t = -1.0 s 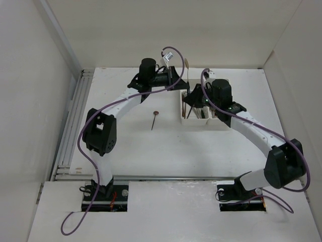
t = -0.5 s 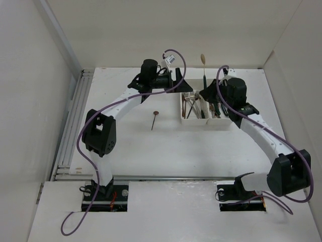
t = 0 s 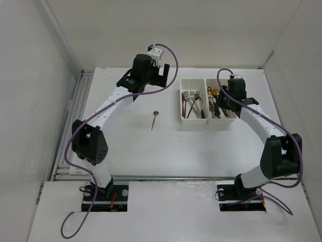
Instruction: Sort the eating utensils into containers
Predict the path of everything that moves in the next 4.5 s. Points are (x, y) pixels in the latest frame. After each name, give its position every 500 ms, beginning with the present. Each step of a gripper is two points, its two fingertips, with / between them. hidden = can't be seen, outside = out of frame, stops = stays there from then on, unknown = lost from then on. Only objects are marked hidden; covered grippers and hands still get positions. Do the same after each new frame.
small copper spoon: (154, 120) (154, 120) (154, 120) (154, 120) (166, 114) (197, 98) (218, 99) (220, 109) stops
robot's left gripper: (149, 73)/(167, 78) (101, 83)/(120, 81) (75, 92)/(95, 84) (74, 91)/(94, 83) (73, 91)/(92, 83) (73, 91)/(92, 83) (70, 92)/(89, 84) stops
robot's right gripper: (217, 102)/(222, 103) (201, 89)/(214, 90) (148, 118)/(159, 118) (150, 118)/(159, 118) (154, 118)/(154, 118) (155, 103)/(155, 103) (217, 89)/(217, 89) (222, 88)/(239, 87) (302, 89)/(314, 108) (308, 95)/(315, 116)

